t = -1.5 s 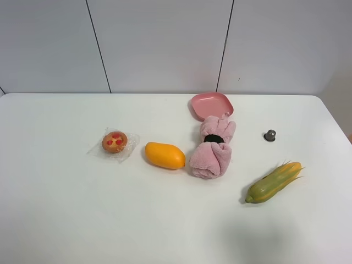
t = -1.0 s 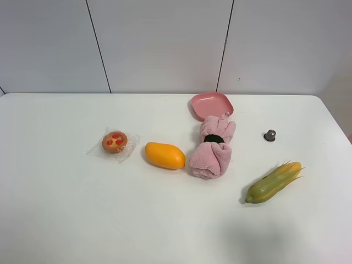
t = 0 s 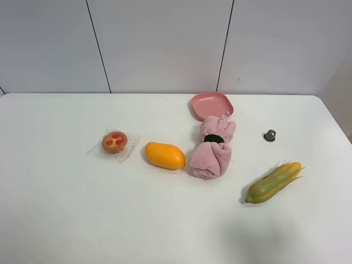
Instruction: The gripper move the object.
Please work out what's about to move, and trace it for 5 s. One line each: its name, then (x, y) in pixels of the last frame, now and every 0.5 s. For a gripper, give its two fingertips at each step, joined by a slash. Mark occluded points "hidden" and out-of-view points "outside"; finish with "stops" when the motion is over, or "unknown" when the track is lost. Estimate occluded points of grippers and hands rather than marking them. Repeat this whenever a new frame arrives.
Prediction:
black robot gripper: outside outside (7, 106)/(7, 100) (54, 109)/(56, 103) (111, 123)/(112, 118) (131, 143)/(133, 117) (130, 160)/(135, 102) (145, 151)/(150, 102) (159, 147)/(163, 106) (163, 162)/(169, 127) (162, 172)/(169, 139)

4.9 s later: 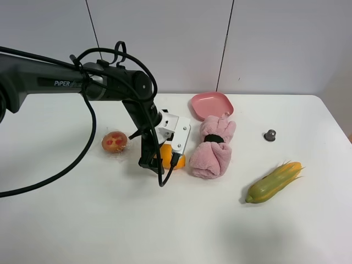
orange mango: (165, 156) (165, 156) (164, 156) (163, 139) (141, 100) (98, 94) (86, 108) (74, 122) (67, 134) (68, 143) (69, 147)
black robot gripper: (162, 172)/(169, 138) (161, 171)/(169, 141) (161, 170)/(168, 144) (166, 151)/(163, 131) (157, 111)/(133, 98) (116, 102)/(87, 93) (103, 113)/(75, 107) (90, 125)/(63, 121) (81, 135)/(56, 134) (81, 145)/(56, 142) (82, 149)/(57, 147)

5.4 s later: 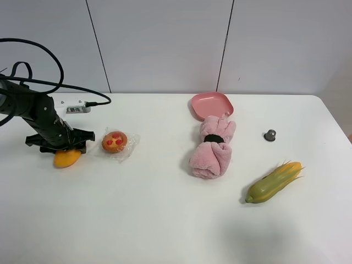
black robot gripper: (83, 152)/(57, 148) (87, 151)/(48, 150) (63, 103)/(43, 101) (46, 66)/(39, 64) outside outside outside outside outside outside outside

